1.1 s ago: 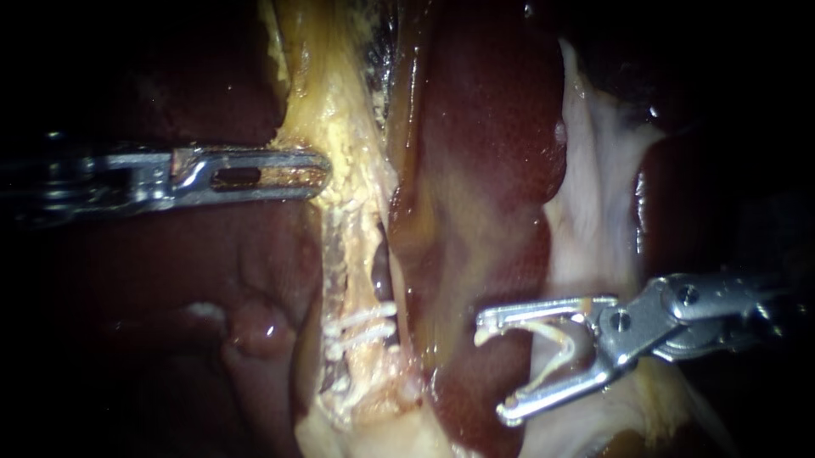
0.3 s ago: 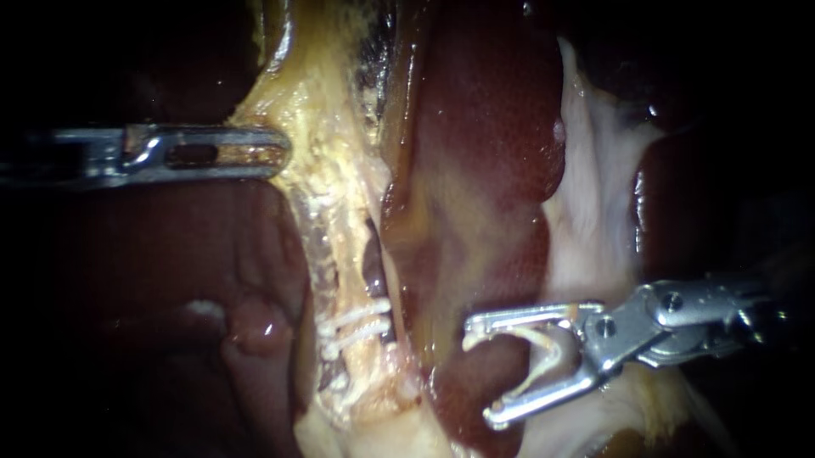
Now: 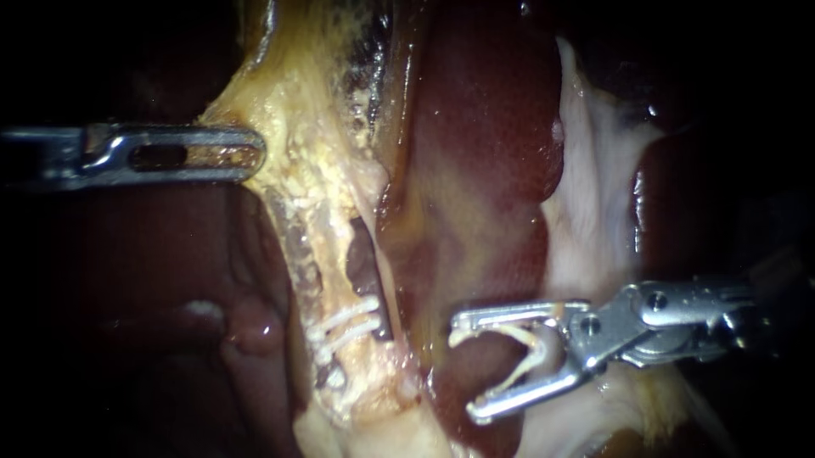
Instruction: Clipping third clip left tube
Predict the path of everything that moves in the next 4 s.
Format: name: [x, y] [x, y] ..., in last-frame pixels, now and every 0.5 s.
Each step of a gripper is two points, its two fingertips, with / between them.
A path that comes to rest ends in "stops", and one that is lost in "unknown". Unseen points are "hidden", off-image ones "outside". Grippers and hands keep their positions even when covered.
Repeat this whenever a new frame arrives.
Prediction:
white surgical clip: [507, 356] [452, 331] [382, 290] [367, 290] [330, 309] [317, 292] [304, 274] [298, 266] [295, 263]
left gripper: [265, 153]/[260, 158] [259, 159]/[254, 164] stops
right gripper: [452, 322]/[470, 413] [404, 300]/[415, 381] [343, 266]/[344, 328] [336, 265]/[327, 328] [285, 288]/[292, 349] [271, 275]/[276, 322] [257, 262]/[261, 296] [250, 258]/[253, 280] [248, 261]/[250, 271]

